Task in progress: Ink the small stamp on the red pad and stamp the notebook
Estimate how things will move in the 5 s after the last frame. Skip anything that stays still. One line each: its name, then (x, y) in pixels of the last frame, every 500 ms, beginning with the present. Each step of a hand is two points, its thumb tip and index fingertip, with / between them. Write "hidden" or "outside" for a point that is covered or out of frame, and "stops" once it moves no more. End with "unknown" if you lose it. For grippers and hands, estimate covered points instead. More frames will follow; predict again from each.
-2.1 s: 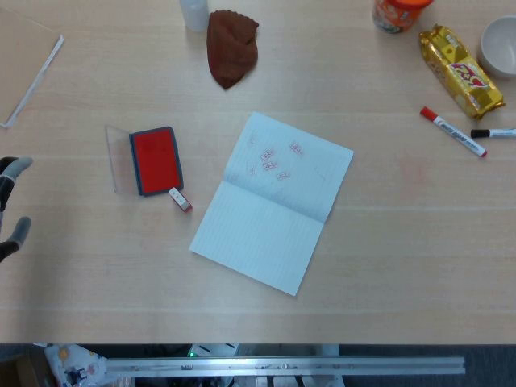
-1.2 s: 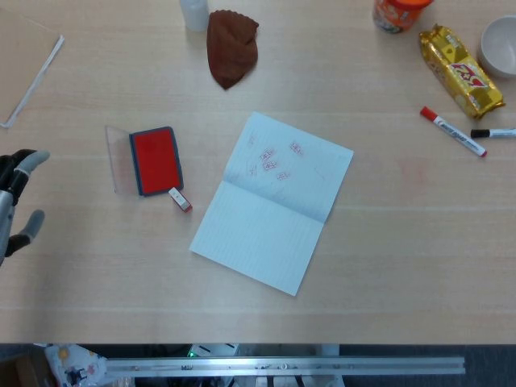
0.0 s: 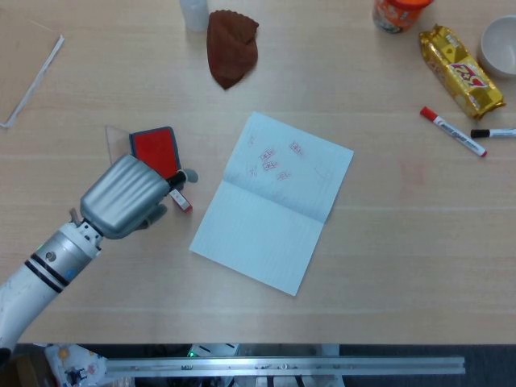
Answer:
small red and white stamp: (180, 199) (180, 199) (180, 199) (180, 199) (180, 199) (180, 200) (181, 202) (181, 205) (181, 205) (180, 201) (174, 174)
five-fingered robot hand: (164, 209)/(194, 178) (170, 206)/(199, 177) (172, 207)/(200, 183) (173, 206)/(196, 187) (172, 204)/(190, 189) (172, 204)/(188, 193) (173, 206)/(189, 197) (173, 207)/(190, 199) (173, 207)/(190, 200) (172, 202)/(191, 193) (165, 176)/(184, 165)

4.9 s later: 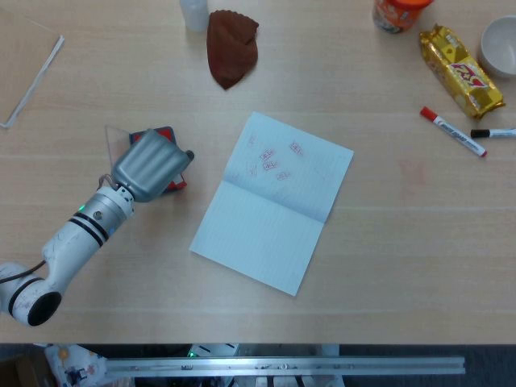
small red and white stamp: (177, 177) (164, 162) (160, 162) (160, 161) (163, 162) (196, 184) (225, 227) hidden hidden hidden hidden
five-fingered robot hand: (168, 179)/(186, 168) (155, 164)/(173, 155) (152, 164)/(169, 154) (152, 164)/(171, 154) (154, 164)/(173, 154) (186, 187)/(206, 177) (215, 231)/(235, 221) (212, 237)/(232, 229) (212, 240)/(231, 234) stops

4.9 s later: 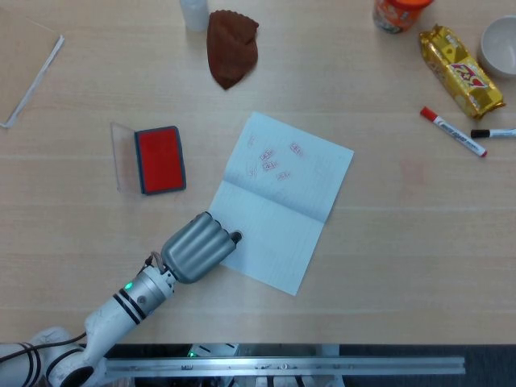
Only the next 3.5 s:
five-fingered robot hand: (214, 243)/(234, 238) (213, 241)/(234, 236) (191, 225)/(212, 217) (173, 214)/(193, 204) (167, 213)/(187, 204) (168, 215)/(192, 201) (154, 208)/(178, 188) (78, 196)/(92, 169)

